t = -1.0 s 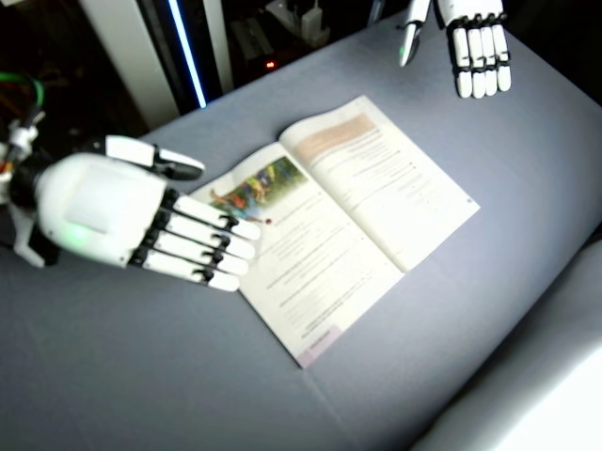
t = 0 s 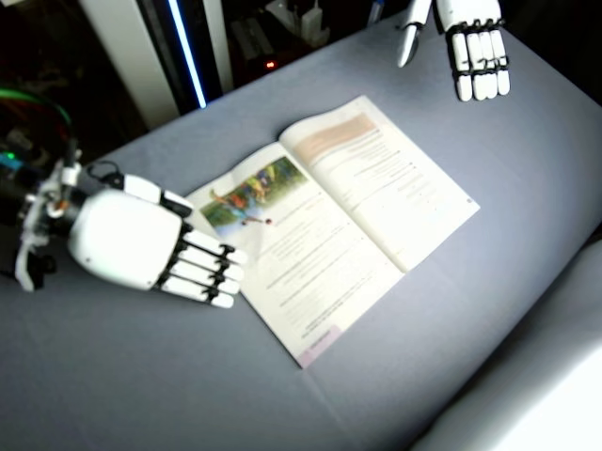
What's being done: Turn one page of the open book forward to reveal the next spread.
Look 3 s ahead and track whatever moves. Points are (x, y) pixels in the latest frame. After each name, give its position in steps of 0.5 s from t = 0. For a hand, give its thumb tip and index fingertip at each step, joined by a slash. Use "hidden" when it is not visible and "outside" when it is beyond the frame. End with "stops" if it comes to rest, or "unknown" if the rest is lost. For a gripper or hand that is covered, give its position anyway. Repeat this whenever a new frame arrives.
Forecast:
printed book page: (291, 246) (304, 239) (341, 207) (372, 189) (386, 177) (367, 182) (375, 179)
left white robot hand: (191, 209)/(245, 257) (208, 205)/(263, 250) (260, 173)/(316, 210) (308, 127)/(365, 155) (320, 73)/(382, 89) (324, 6)/(392, 13) (309, 19)/(386, 30)
right white robot hand: (401, 66)/(465, 100) (400, 66)/(465, 99) (402, 65)/(466, 98) (410, 59)/(480, 89) (434, 36)/(518, 58) stops

